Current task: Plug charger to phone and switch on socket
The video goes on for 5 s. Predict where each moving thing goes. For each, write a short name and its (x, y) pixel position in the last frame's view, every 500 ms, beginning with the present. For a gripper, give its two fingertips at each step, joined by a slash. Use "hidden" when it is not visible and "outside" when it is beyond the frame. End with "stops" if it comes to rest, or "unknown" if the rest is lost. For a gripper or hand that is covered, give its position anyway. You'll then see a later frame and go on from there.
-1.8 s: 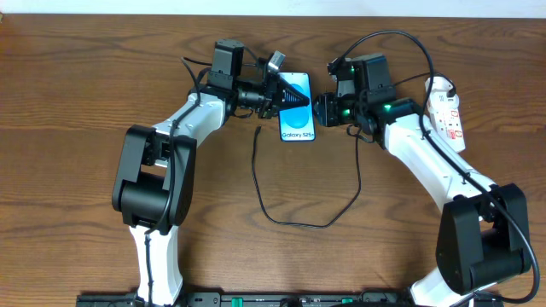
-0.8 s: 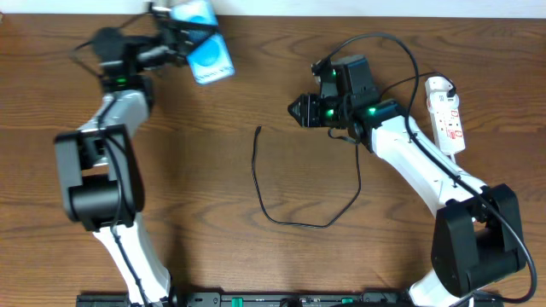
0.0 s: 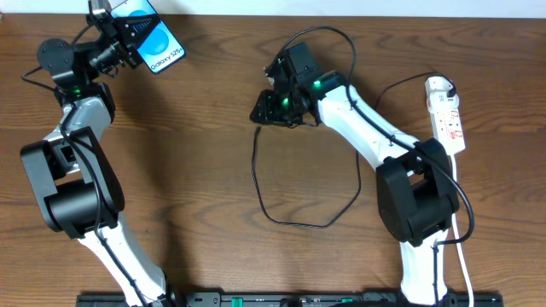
blue-screen Galaxy phone: (148, 34) (150, 36) (150, 37) (162, 40) (182, 47) (186, 44) (188, 40) (194, 41) (201, 42) (207, 44) (206, 43)
black charger cable: (341, 159) (341, 159) (341, 159) (340, 158) (338, 157) (328, 148) (322, 141) stops
robot's left gripper: (158, 19)/(158, 18) (160, 22)/(160, 21) (161, 23)/(161, 22) (163, 25)/(162, 24) (186, 34)/(186, 33) (200, 33)/(199, 32) (199, 26)/(199, 25) (210, 28)/(210, 28) (216, 30)/(216, 29) (221, 31)/(221, 30) (223, 32)/(223, 31)
robot's right gripper: (252, 117)/(261, 118) (254, 131)/(261, 134) (251, 135)/(257, 138) (249, 125)/(249, 125) (247, 138)/(247, 138) (233, 115)/(233, 115) (227, 104)/(227, 104) stops

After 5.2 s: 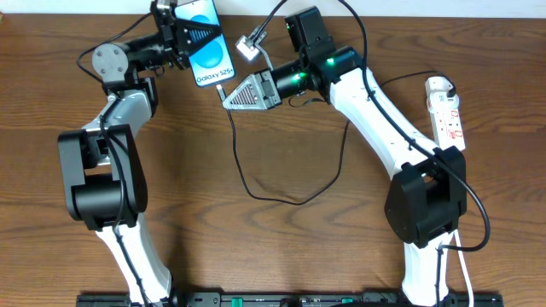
blue-screen Galaxy phone: (205, 43) (200, 40) (203, 40) (209, 42) (210, 43) (209, 42) (209, 42) (210, 46) (215, 56) (232, 72) (247, 108)
black charger cable: (321, 142) (323, 140) (322, 141) (322, 141) (322, 142) (321, 140) (321, 140) (321, 141) (319, 144) (328, 150) (339, 166)
robot's left gripper: (218, 29)/(218, 29) (213, 25)/(213, 24) (223, 28)/(223, 27) (224, 30)/(224, 29) (225, 31)/(224, 30) (224, 29)/(224, 28) (225, 30)/(224, 29) (227, 36)/(226, 35) (230, 48)/(230, 47) (245, 65)/(245, 64) (258, 111)/(259, 110)
robot's right gripper: (226, 108)/(226, 108) (232, 103)/(232, 103) (227, 107)/(227, 107) (228, 107)/(228, 107) (227, 107)/(227, 107) (226, 103)/(226, 103) (227, 100)/(227, 100) (229, 98)/(230, 97) (261, 80)/(267, 82) (288, 80)/(300, 83) (301, 90)/(316, 92)

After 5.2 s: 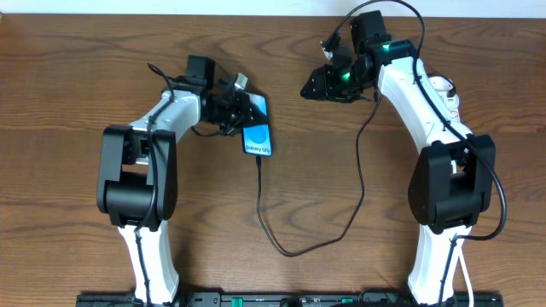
blue-screen Galaxy phone: (256, 125) (255, 131) (254, 136) (252, 136) (251, 134) stops
robot's left gripper: (266, 121)/(266, 121) (266, 128)/(267, 127) (263, 133)/(267, 131) (258, 134)/(273, 126) (249, 132)/(269, 122) (224, 125)/(245, 114) (178, 93)/(201, 79) (169, 86)/(199, 69) stops
robot's right gripper: (303, 92)/(318, 93) (311, 103)/(326, 103) (323, 89)/(344, 88) (323, 91)/(346, 91) (323, 94)/(349, 92) (323, 95)/(352, 92) (346, 92)/(358, 91) (438, 73)/(438, 73) (486, 83)/(486, 83) (472, 91)/(472, 91) (470, 105)/(470, 105)

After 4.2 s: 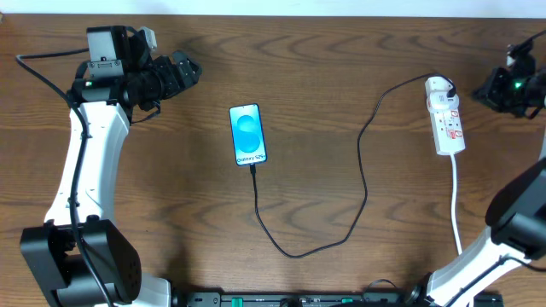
robot's right gripper: (475, 88)/(475, 88) (471, 98)/(471, 98) (470, 103)/(470, 103) (466, 105)/(466, 105) (461, 101)/(461, 101) stops

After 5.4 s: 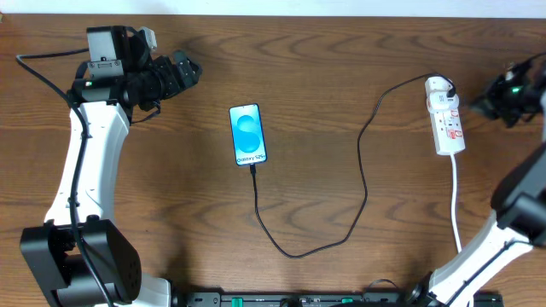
robot's right gripper: (474, 96)/(474, 96) (464, 68)/(464, 68) (410, 77)/(412, 77) (356, 91)/(370, 89) (363, 111)/(413, 98) (388, 127)/(445, 111) (429, 120)/(499, 107) (409, 152)/(467, 137) (386, 180)/(434, 166) stops

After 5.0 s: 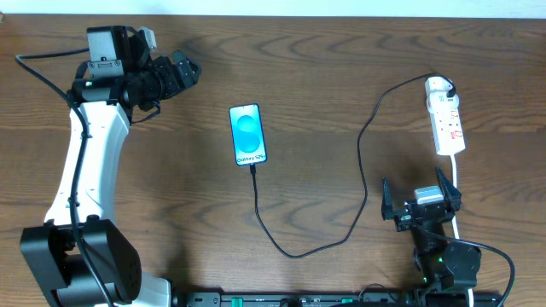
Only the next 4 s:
robot's left gripper: (168, 86)/(199, 69) (168, 86)/(199, 69) (160, 85)/(195, 73) (142, 106)/(185, 104) (141, 157)/(186, 159) (142, 172)/(186, 172) stops

